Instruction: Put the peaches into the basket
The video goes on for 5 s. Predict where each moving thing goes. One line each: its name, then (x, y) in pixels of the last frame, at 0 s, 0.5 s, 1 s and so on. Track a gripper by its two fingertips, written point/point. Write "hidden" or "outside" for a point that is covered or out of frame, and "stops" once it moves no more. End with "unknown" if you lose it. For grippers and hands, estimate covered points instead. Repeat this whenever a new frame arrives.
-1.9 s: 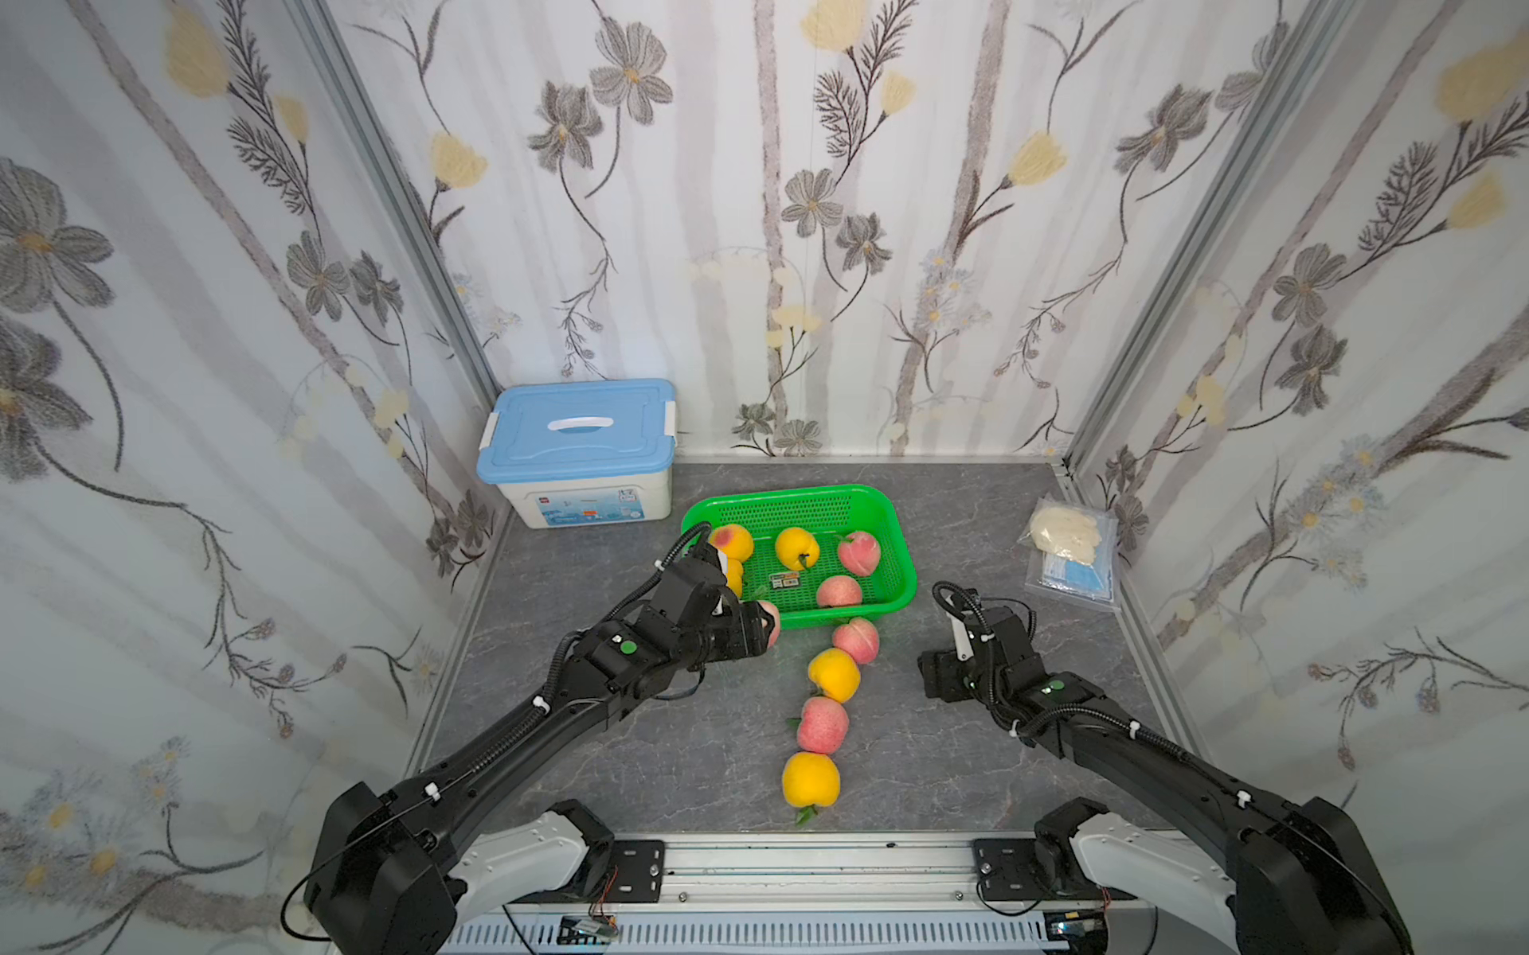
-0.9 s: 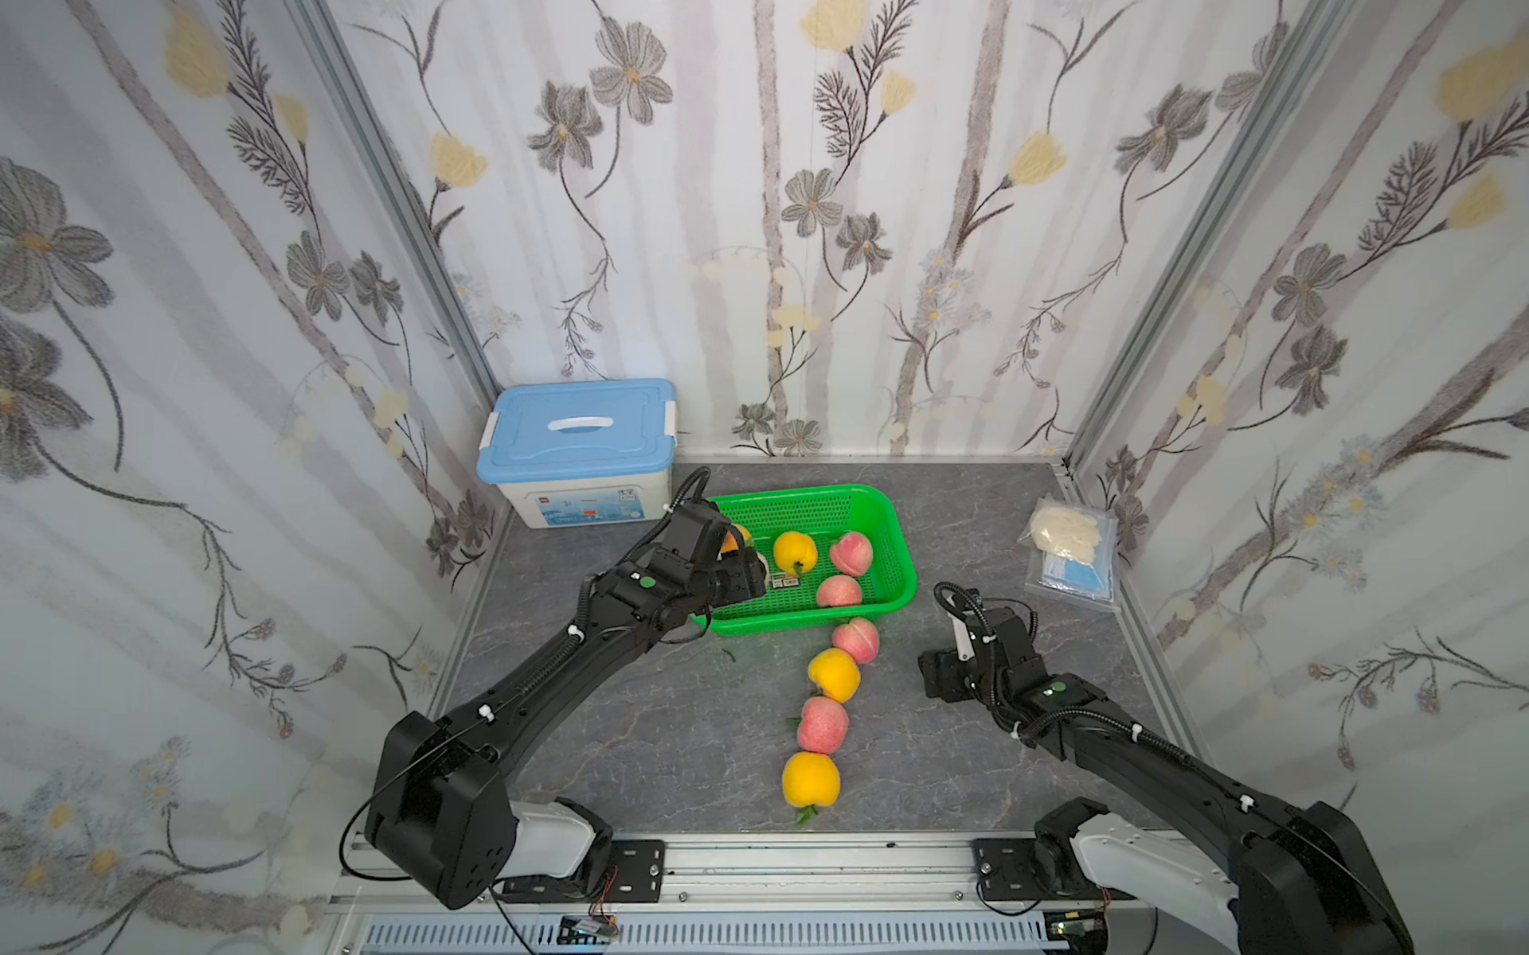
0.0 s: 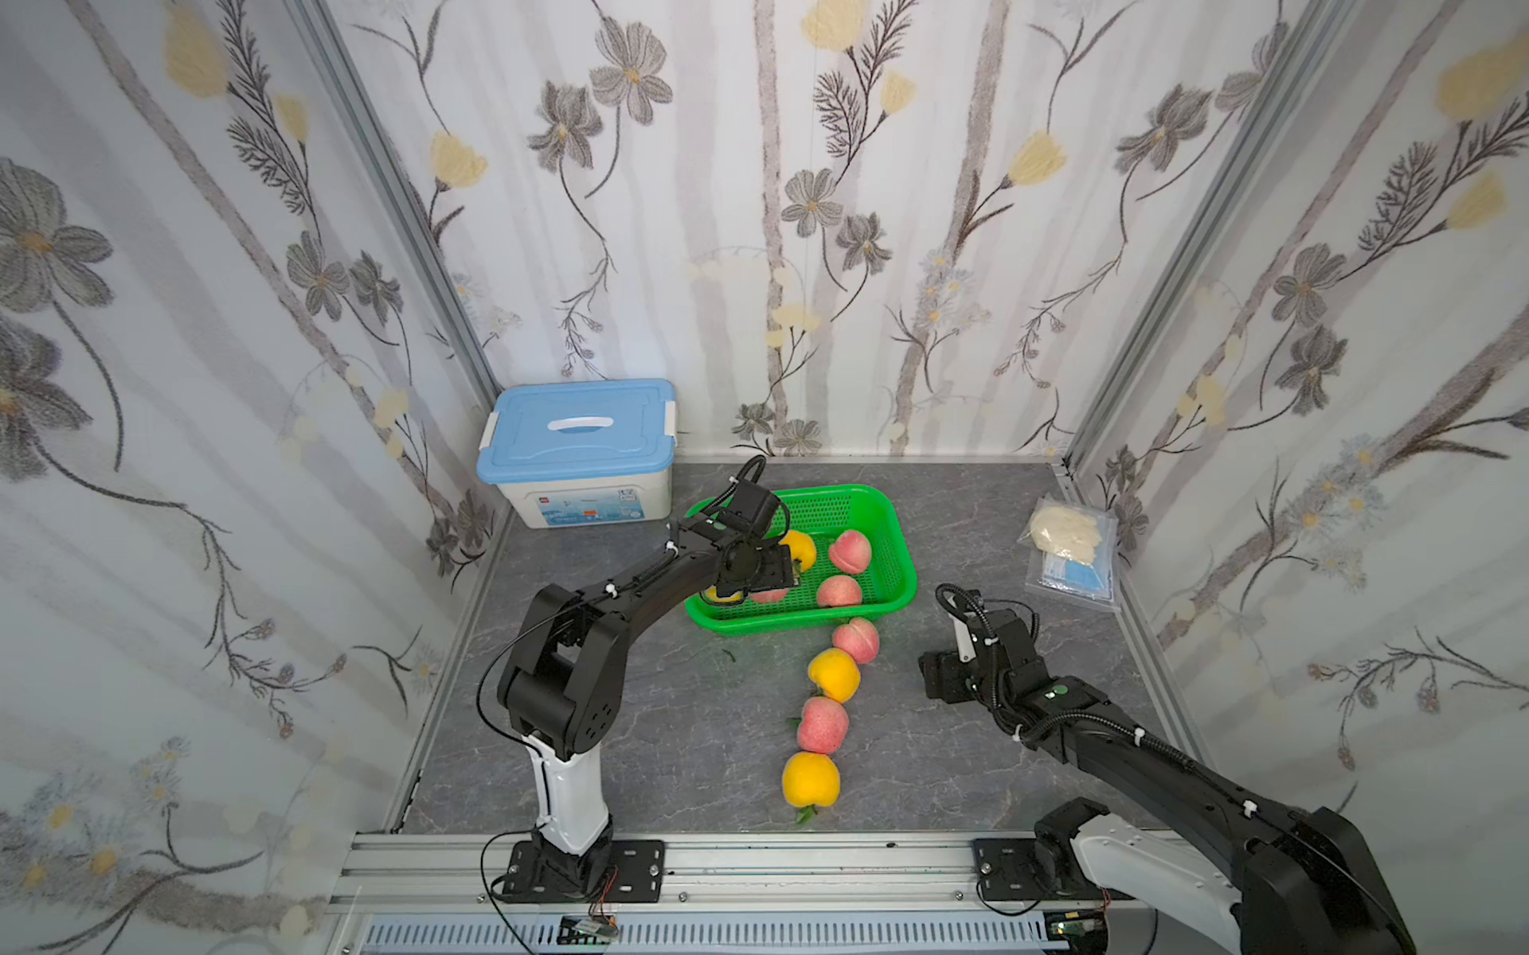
left gripper: (779, 559)/(779, 592) (779, 559)/(779, 592) (781, 561)/(781, 594) (789, 559)/(791, 594) (793, 555)/(796, 592) (798, 549)/(800, 587) (794, 574)/(795, 613) (783, 618)/(781, 660) (776, 655)/(770, 701) (782, 699)/(772, 748) (800, 726)/(787, 775)

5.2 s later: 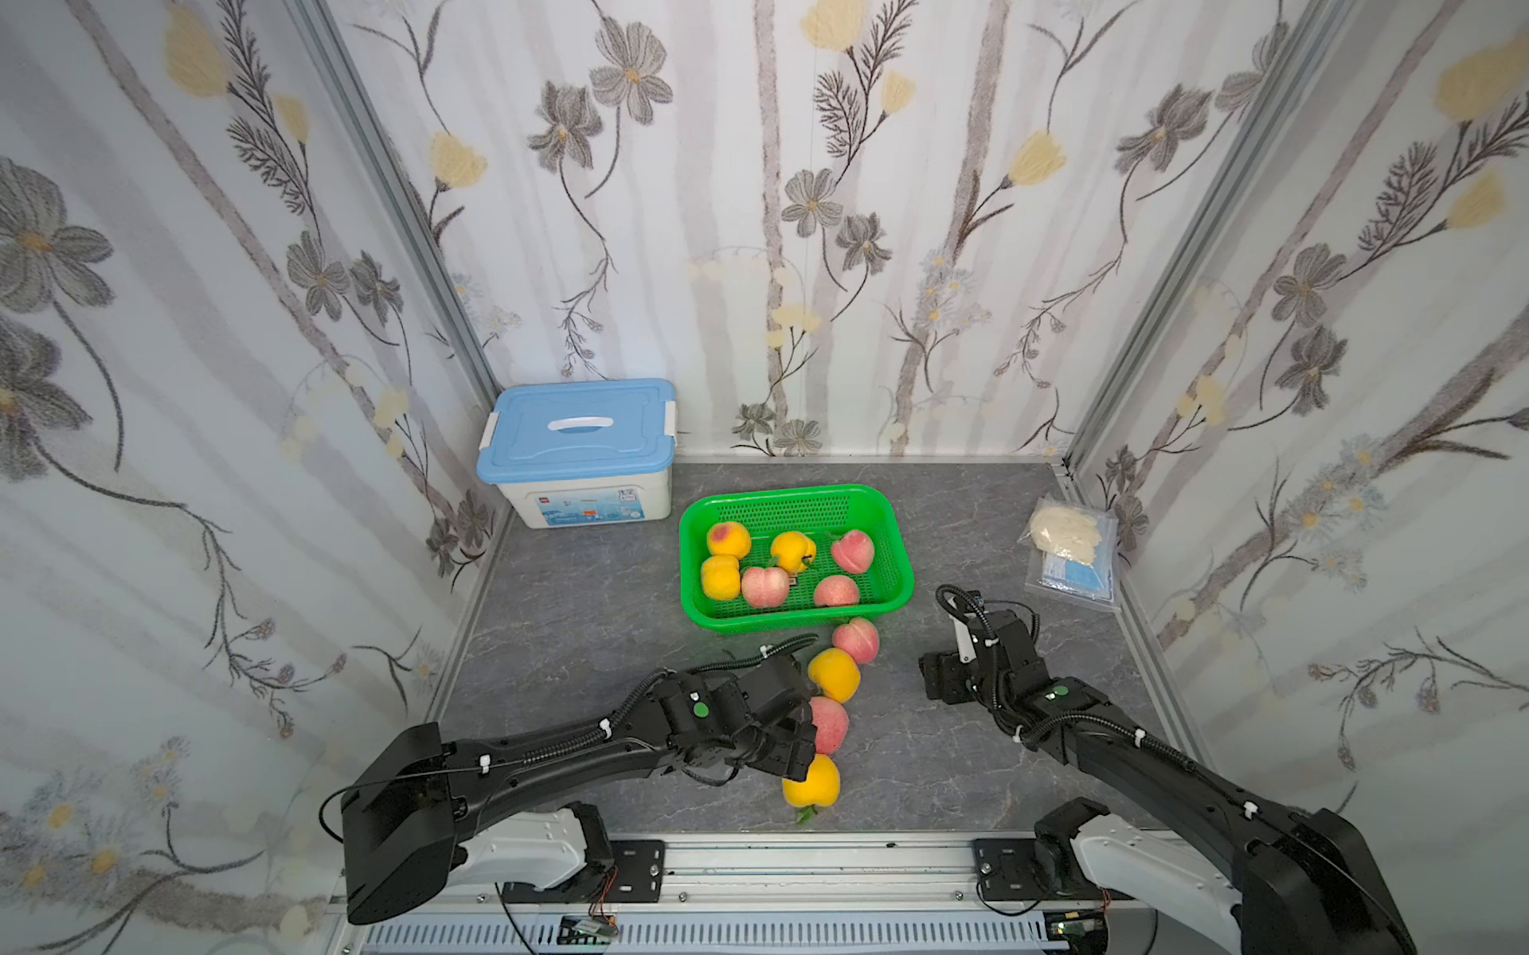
left gripper: (810, 731)/(796, 778) (815, 740)/(800, 790) (823, 746)/(809, 798) (831, 753)/(817, 805) stops

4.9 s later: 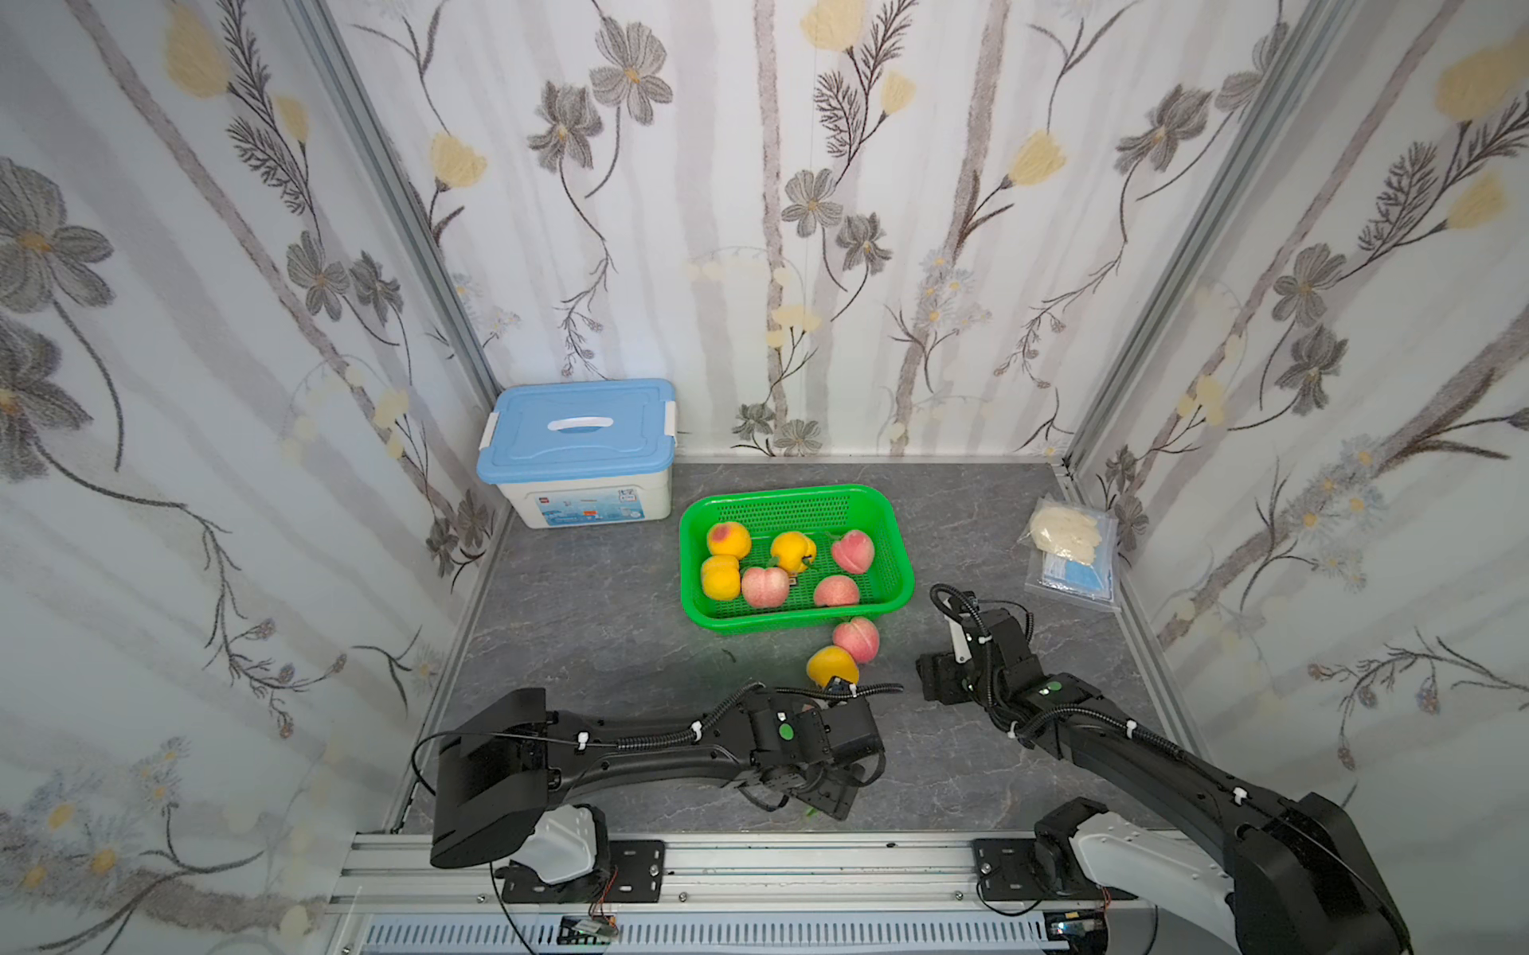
left gripper: (839, 757)/(827, 807) (831, 745)/(817, 797) (815, 714)/(805, 766) (812, 680)/(805, 731) (827, 637)/(822, 685) (839, 597)/(834, 642) (849, 577)/(844, 622) (860, 558)/(853, 601) (851, 531)/(847, 573) (845, 520)/(840, 558) (843, 514)/(839, 552)

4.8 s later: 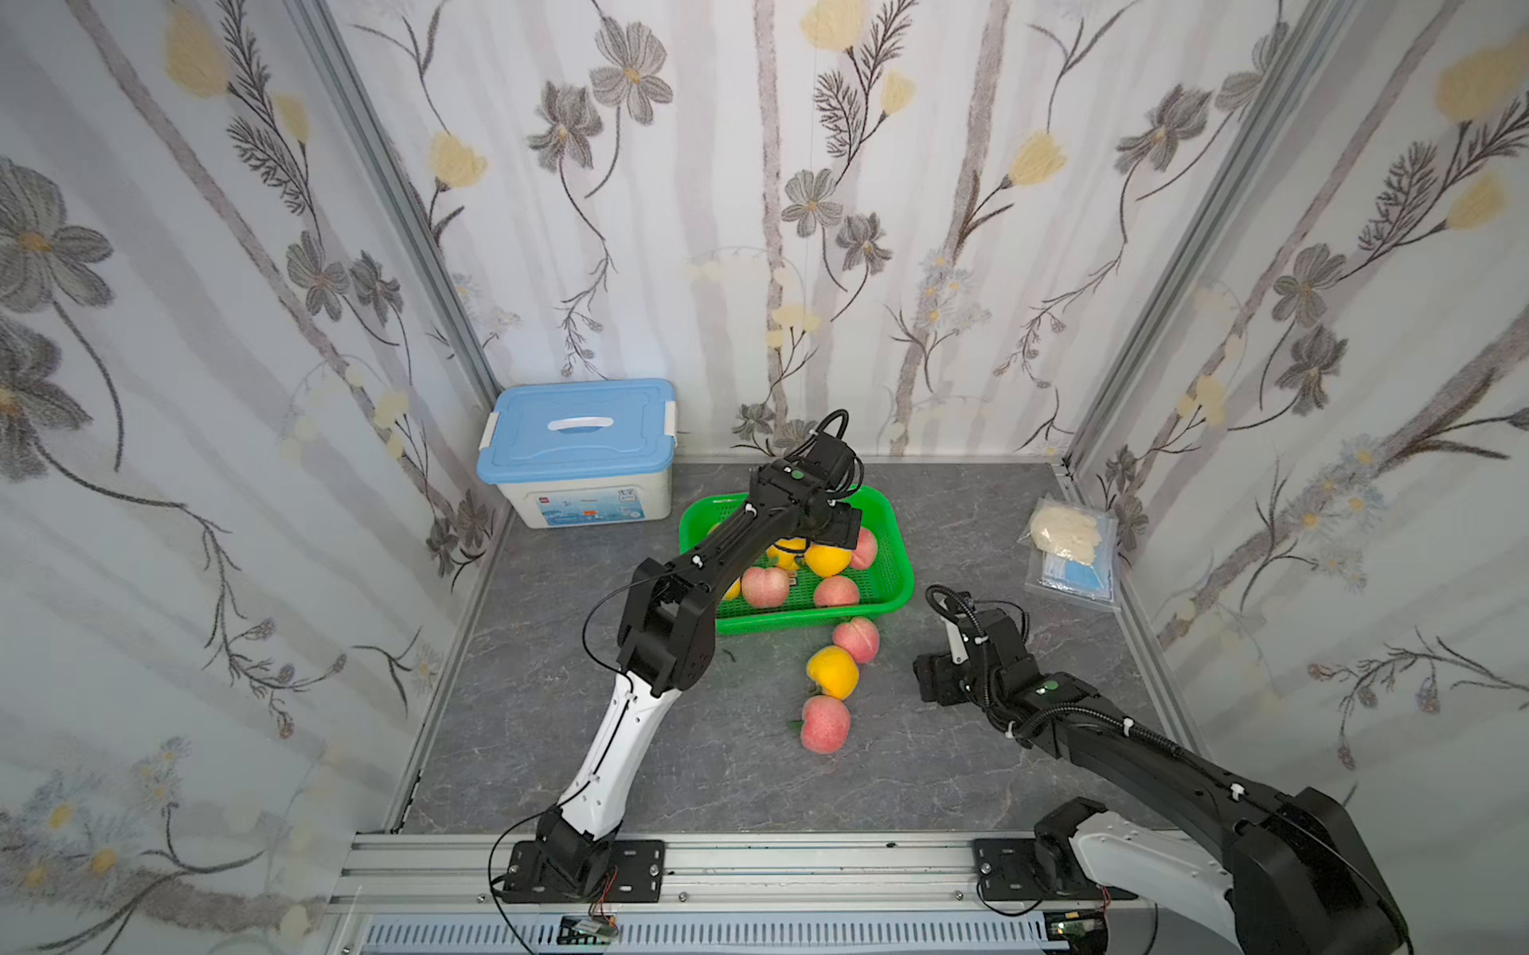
left gripper: (843, 516)/(839, 554) (843, 511)/(839, 549) (821, 532)/(818, 572) (793, 556)/(792, 597) (758, 589)/(758, 632) (731, 622)/(733, 663) stops
right gripper: (915, 659)/(925, 700) (915, 659)/(925, 700) (915, 659)/(925, 700) (914, 659)/(924, 700) (910, 660)/(919, 700) (904, 661)/(913, 702) (893, 667)/(904, 707) (867, 686)/(883, 725) (831, 711)/(850, 753) (808, 717)/(826, 760) (799, 716)/(817, 761)

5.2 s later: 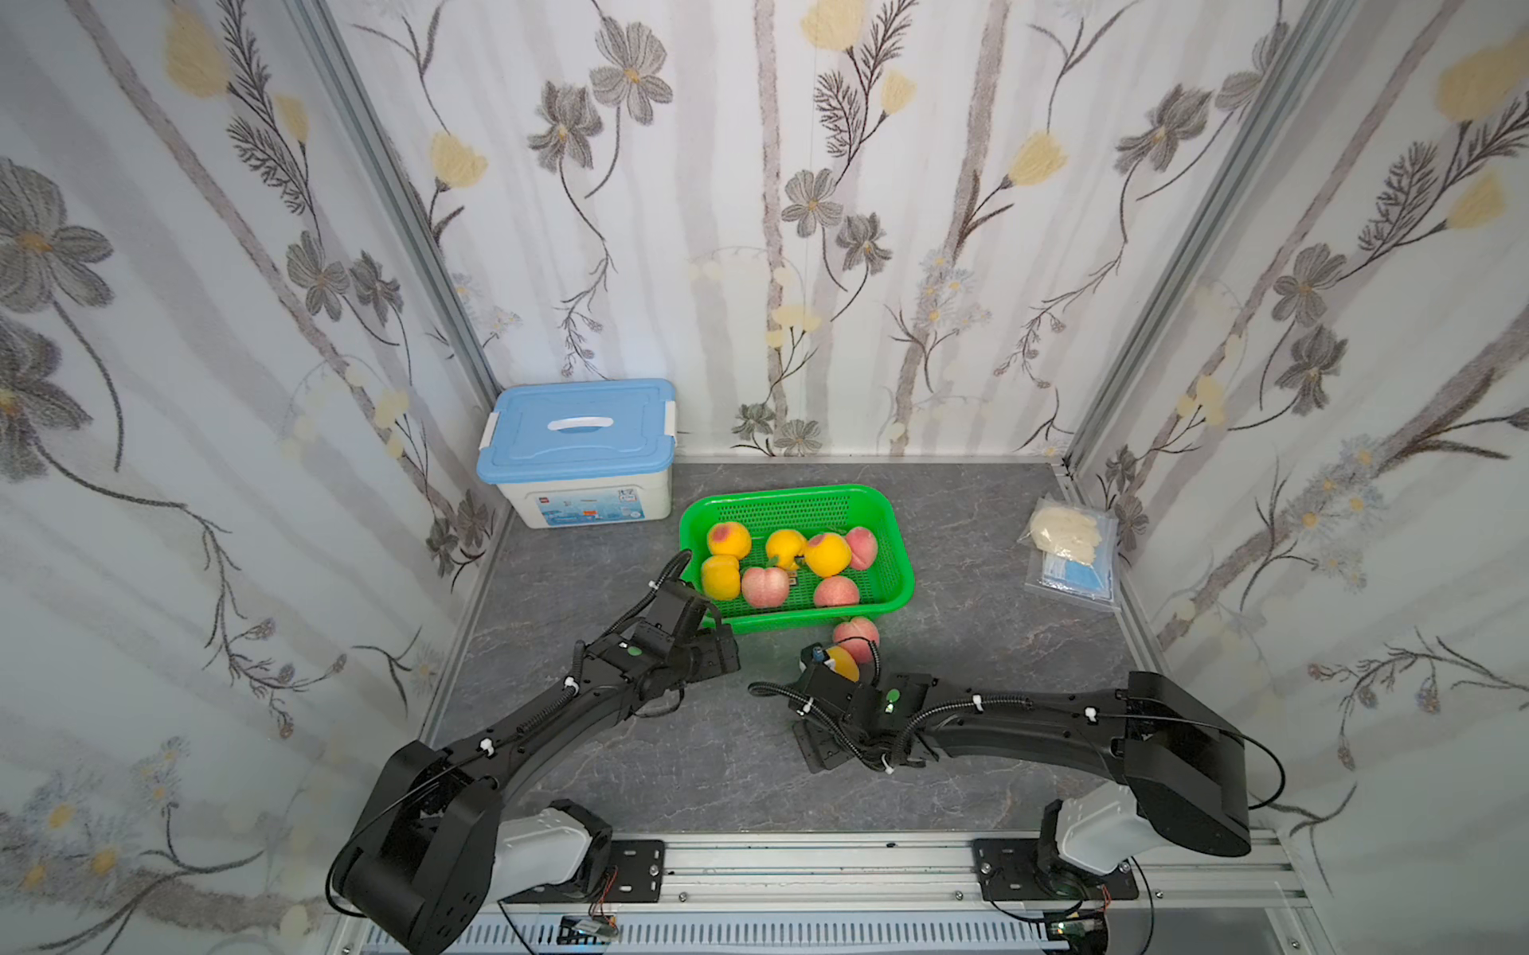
pink peach: hidden hidden hidden hidden (807, 709) (797, 674) (781, 606) (776, 549) (764, 530) stops
right gripper: (798, 716)/(817, 762) (798, 716)/(817, 762) (800, 719)/(819, 764) (801, 717)/(820, 763) (797, 701)/(814, 749) (785, 664)/(802, 712) (769, 594)/(786, 642) (764, 535)/(779, 580) (755, 518)/(764, 561) stops

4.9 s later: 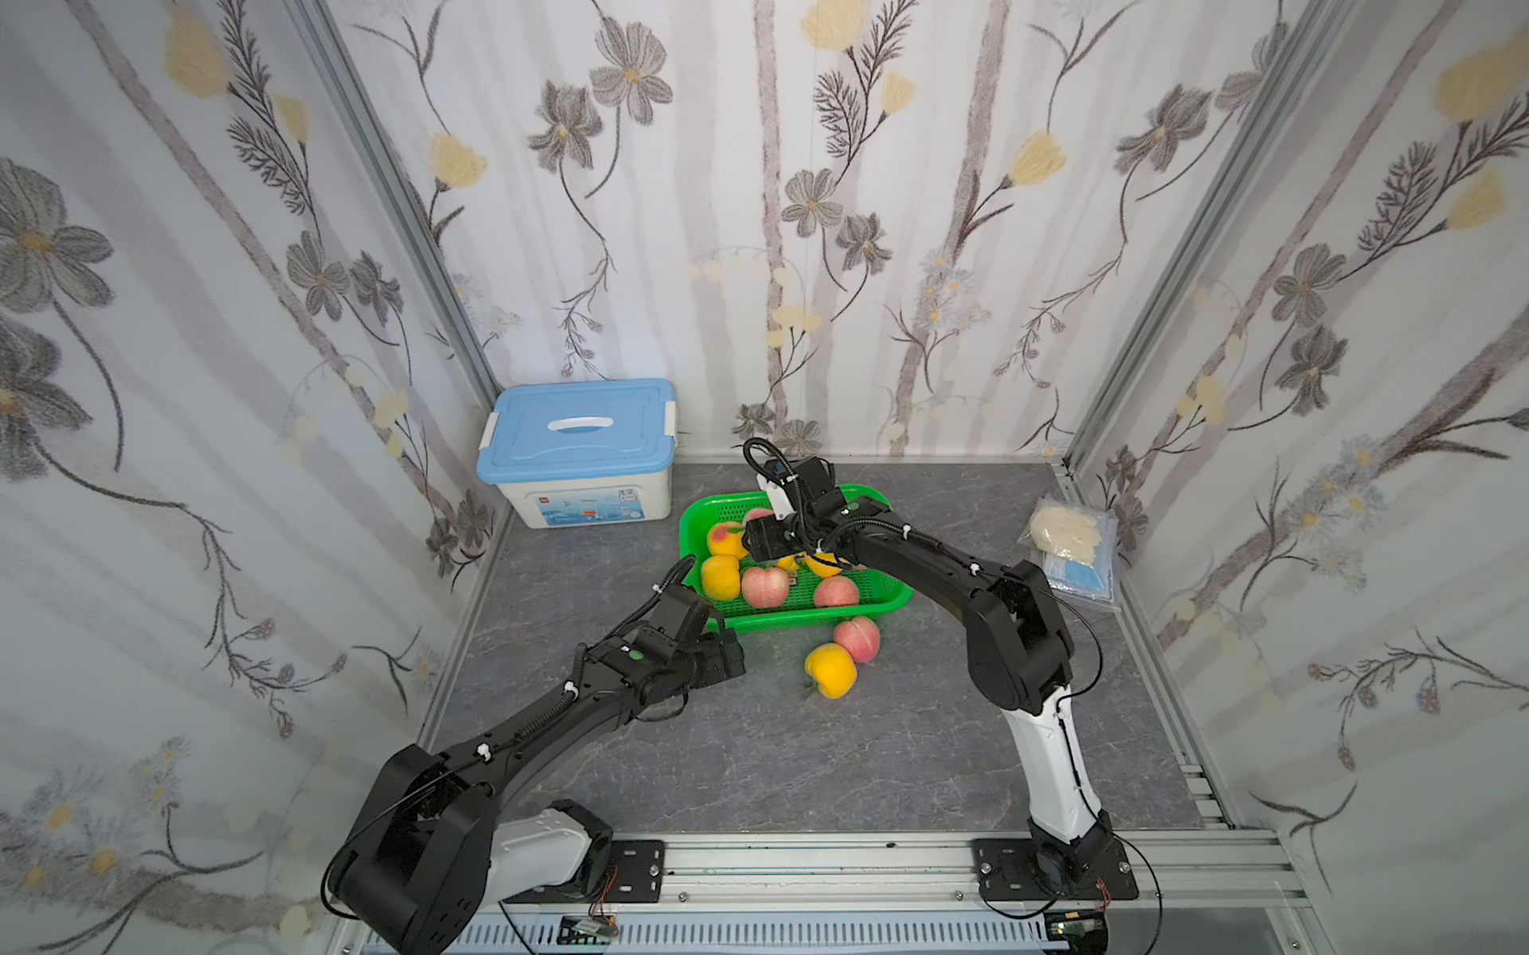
right gripper: (753, 516)/(762, 556) (753, 516)/(762, 559) (762, 521)/(771, 562) (775, 540)/(787, 580) (790, 579)/(805, 617) (809, 631)/(829, 669) (814, 658)/(836, 696) (809, 663)/(832, 701) stops

